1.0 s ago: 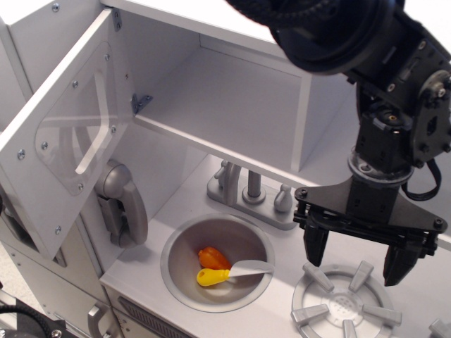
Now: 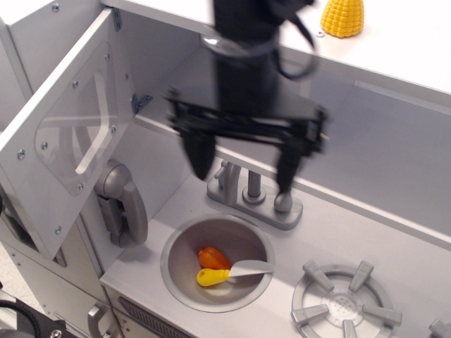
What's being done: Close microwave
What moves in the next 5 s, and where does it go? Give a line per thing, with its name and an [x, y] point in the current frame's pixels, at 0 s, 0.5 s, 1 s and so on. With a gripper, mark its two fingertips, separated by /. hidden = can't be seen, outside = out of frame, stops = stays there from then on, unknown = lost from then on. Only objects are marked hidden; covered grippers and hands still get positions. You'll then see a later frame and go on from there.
white microwave door: [73, 128] [73, 128] [73, 128] [73, 128] [73, 128] [119, 129] [175, 115] [182, 112] [182, 112] [186, 110] [194, 104]
black robot gripper: [202, 178]/[284, 192] [103, 123]/[178, 132] [35, 84]/[106, 89] [12, 100]/[80, 108] [21, 118]/[91, 129] [93, 136]/[165, 141] [186, 120]/[264, 113] [163, 180]/[240, 189] [103, 205]/[166, 218] [137, 174]/[198, 181] [161, 163]/[220, 166]

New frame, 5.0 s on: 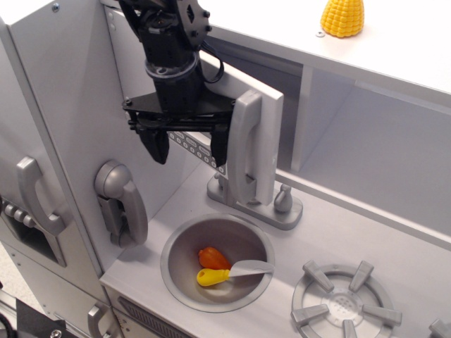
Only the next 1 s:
white microwave door: [194, 104] [200, 99] [206, 93]
black robot gripper: [161, 163]/[220, 166] [175, 152]/[234, 151] [189, 142]/[247, 137]

